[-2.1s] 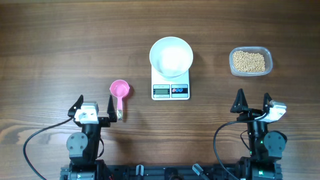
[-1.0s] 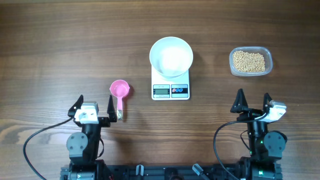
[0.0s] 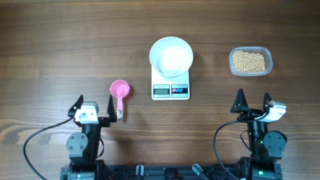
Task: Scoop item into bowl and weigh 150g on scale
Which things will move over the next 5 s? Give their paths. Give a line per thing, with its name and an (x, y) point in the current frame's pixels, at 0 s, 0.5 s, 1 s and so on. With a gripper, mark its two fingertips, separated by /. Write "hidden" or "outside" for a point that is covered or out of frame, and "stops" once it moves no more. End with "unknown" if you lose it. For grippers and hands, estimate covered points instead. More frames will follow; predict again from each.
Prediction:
robot's left gripper: (83, 96)/(110, 97) (83, 96)/(110, 97) (89, 95)/(115, 97) (108, 89)/(134, 108) (99, 84)/(125, 96) (115, 89)/(134, 94) (109, 95)/(131, 86) (116, 103)/(136, 91) (152, 96)/(159, 93) (160, 73)/(160, 73) (166, 85)/(166, 85)

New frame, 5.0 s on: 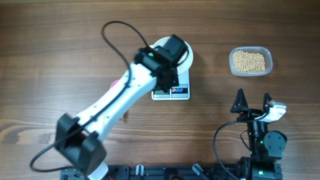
robot's left gripper: (165, 84)/(165, 84) (168, 91)/(168, 91) (170, 86)/(170, 86) (171, 85)/(171, 85) (168, 89)/(168, 89) (176, 94)/(176, 94) (172, 86)/(172, 86) (157, 87)/(157, 87) (110, 91)/(131, 85) (114, 115)/(131, 107) (117, 105)/(131, 99)

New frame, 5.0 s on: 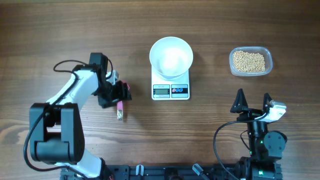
pink measuring scoop: (120, 94) (120, 94) (120, 94) (119, 88) (129, 75) (141, 70) (154, 65) (164, 60) (172, 54) (179, 51) (182, 54)
robot's left gripper: (117, 105)/(131, 99) (120, 106)/(129, 103) (123, 104)/(127, 102) (126, 100)/(126, 100) (139, 84)/(139, 84) (154, 71)/(154, 71) (168, 74)/(168, 74) (170, 70)/(170, 70) (182, 65)/(182, 65) (195, 60)/(195, 60) (196, 58)/(196, 58)
robot's right gripper: (240, 90)/(264, 93) (240, 90)/(264, 93) (240, 90)/(264, 93) (240, 90)/(264, 93) (240, 90)/(264, 93) (239, 89)/(252, 94) (247, 86)/(234, 92) (239, 80)/(240, 91) (222, 73)/(223, 79) (202, 80)/(200, 84) (200, 76)/(197, 81)

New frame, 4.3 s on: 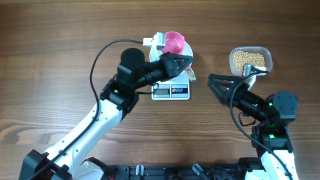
pink measuring scoop: (178, 50) (181, 53) (185, 56) (186, 57) (186, 57) (186, 58) (186, 59) (187, 58) (187, 57) (188, 59) (187, 61)
robot's left gripper: (192, 59)/(192, 59) (196, 59)/(196, 59) (200, 61)/(200, 61) (202, 62)/(202, 62) (201, 62)/(201, 62) (202, 65)/(203, 65) (202, 64)/(202, 64) (202, 64)/(202, 64) (195, 72)/(208, 59) (193, 70)/(208, 60) (194, 70)/(205, 63)
robot's right gripper: (210, 77)/(208, 82) (199, 77)/(197, 84) (200, 75)/(197, 81) (200, 75)/(198, 79) (201, 74)/(199, 78) (201, 74)/(199, 77) (201, 74)/(200, 76) (200, 75)/(200, 75) (201, 72)/(201, 72) (198, 77)/(198, 78) (196, 84)/(196, 84)

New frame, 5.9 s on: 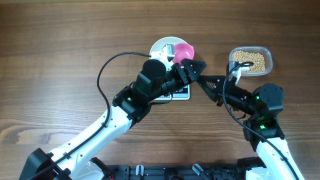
pink measuring scoop: (187, 59) (186, 61) (186, 60) (186, 60) (186, 61) (186, 62) (186, 62) (187, 61) (188, 61) (191, 58) (199, 58)
robot's left gripper: (194, 72)/(204, 65) (198, 69)/(200, 67) (200, 67)/(200, 67) (200, 66)/(200, 66) (200, 67)/(200, 67) (201, 68)/(201, 68) (201, 68)/(201, 68) (202, 67)/(202, 67) (196, 74)/(208, 60) (196, 76)/(208, 61) (194, 76)/(208, 64)
robot's right gripper: (197, 79)/(197, 79) (195, 82)/(195, 82) (195, 82)/(195, 83) (196, 79)/(195, 82) (196, 79)/(196, 81) (196, 79)/(196, 80) (196, 79)/(196, 80) (196, 80)/(196, 80) (196, 80)/(196, 80) (197, 78)/(197, 78) (204, 77)/(204, 77)

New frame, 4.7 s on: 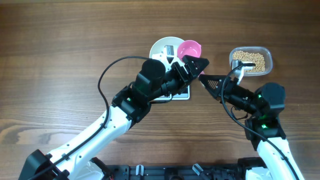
pink measuring scoop: (193, 57) (203, 58) (230, 69) (238, 82) (236, 86) (235, 85) (234, 83) (233, 81) (228, 77) (222, 74) (222, 73)
robot's left gripper: (195, 76)/(208, 62) (193, 76)/(208, 65) (190, 78)/(206, 69) (189, 77)/(206, 70) (188, 78)/(206, 71) (188, 78)/(206, 71) (187, 79)/(206, 73) (182, 80)/(182, 80) (165, 93)/(165, 93) (166, 95)/(166, 95) (166, 96)/(167, 96)
robot's right gripper: (200, 78)/(200, 78) (209, 74)/(209, 74) (231, 80)/(231, 80) (237, 90)/(237, 90) (235, 92)/(235, 92) (234, 92)/(235, 92) (233, 89)/(233, 89) (232, 88)/(232, 88) (227, 84)/(228, 84) (222, 80)/(222, 80) (222, 79)/(222, 79)

